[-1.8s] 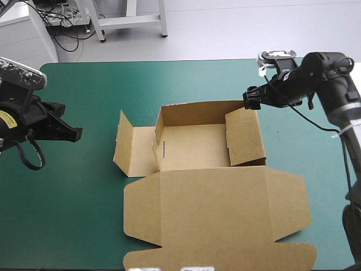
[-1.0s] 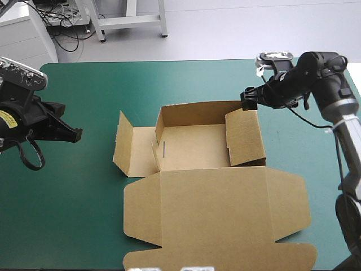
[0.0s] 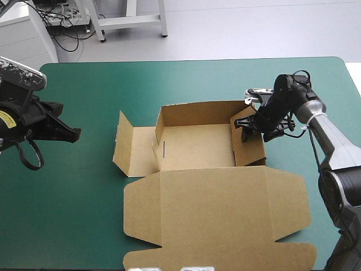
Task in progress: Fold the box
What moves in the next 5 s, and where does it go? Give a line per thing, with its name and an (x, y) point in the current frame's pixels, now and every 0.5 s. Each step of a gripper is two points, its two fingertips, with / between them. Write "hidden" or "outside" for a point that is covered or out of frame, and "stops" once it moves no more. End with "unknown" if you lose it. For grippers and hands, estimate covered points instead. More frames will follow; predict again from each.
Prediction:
brown cardboard box: (213, 189) (214, 188) (218, 180) (232, 157) (238, 143) (234, 145) (231, 148) (229, 152) (235, 153) (240, 154) (239, 156)
left gripper: (79, 134)/(62, 107) (79, 134)/(62, 107) (80, 133)/(63, 107) (82, 129)/(68, 108) (88, 135)/(80, 123) (103, 142)/(101, 138) (124, 133)/(122, 130) (144, 125)/(143, 122) (154, 121)/(153, 118) (163, 117)/(162, 114) (168, 113)/(167, 109)
right gripper: (244, 141)/(266, 141) (253, 140)/(262, 138) (257, 127)/(263, 125) (283, 107)/(290, 106) (297, 95)/(305, 94) (294, 95)/(301, 94) (289, 98)/(296, 96) (284, 100)/(292, 98) (285, 99)/(293, 98) (286, 99)/(294, 97) (279, 100)/(287, 98)

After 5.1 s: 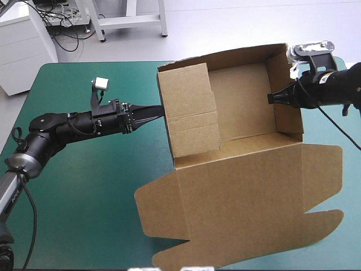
brown cardboard box: (238, 156) (237, 152) (230, 146) (209, 141) (193, 150) (196, 166) (200, 183) (206, 190) (211, 191) stops
left gripper: (169, 112)/(168, 108) (169, 113)/(168, 108) (176, 108)/(173, 103) (165, 100)/(155, 93) (154, 106)/(148, 98) (155, 120)/(149, 115) (156, 133)/(150, 131) (160, 143)/(150, 141) (164, 148)/(151, 142) (162, 140)/(158, 129) (148, 138)/(146, 121)
right gripper: (278, 100)/(285, 98) (274, 96)/(281, 95) (273, 92)/(280, 91) (261, 90)/(268, 89) (242, 96)/(249, 95) (243, 112)/(249, 111) (243, 128)/(249, 127) (237, 136)/(251, 133) (228, 137)/(254, 132) (230, 133)/(255, 127) (232, 129)/(254, 120)

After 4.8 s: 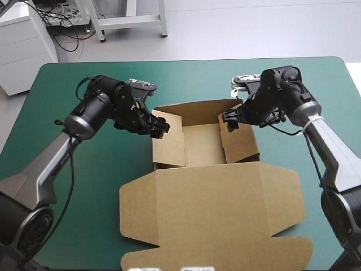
brown cardboard box: (212, 191) (212, 191) (212, 191) (219, 184) (232, 173) (245, 161) (277, 158) (314, 156) (325, 159) stops
left gripper: (161, 136)/(161, 121) (127, 141)/(123, 122) (111, 178)/(105, 158) (109, 207)/(103, 187) (107, 218)/(103, 198) (106, 229)/(102, 208) (107, 232)/(104, 211) (108, 232)/(105, 212) (108, 233)/(106, 212) (107, 231)/(103, 210) (105, 229)/(99, 208)
right gripper: (231, 130)/(256, 124) (233, 126)/(250, 114) (232, 128)/(253, 118) (244, 125)/(265, 119) (265, 116)/(279, 113) (286, 107)/(293, 106) (320, 110)/(323, 111) (356, 117)/(356, 119) (360, 116)/(360, 120) (359, 107)/(360, 112) (357, 97)/(360, 103)

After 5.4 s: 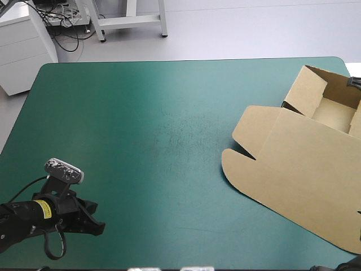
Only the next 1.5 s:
left gripper: (103, 228)/(96, 206) (96, 221)/(83, 199) (95, 232)/(83, 207) (95, 249)/(85, 221)
right gripper: (355, 89)/(360, 96) (311, 141)/(324, 135) (292, 204)/(308, 185) (287, 243)/(304, 216)

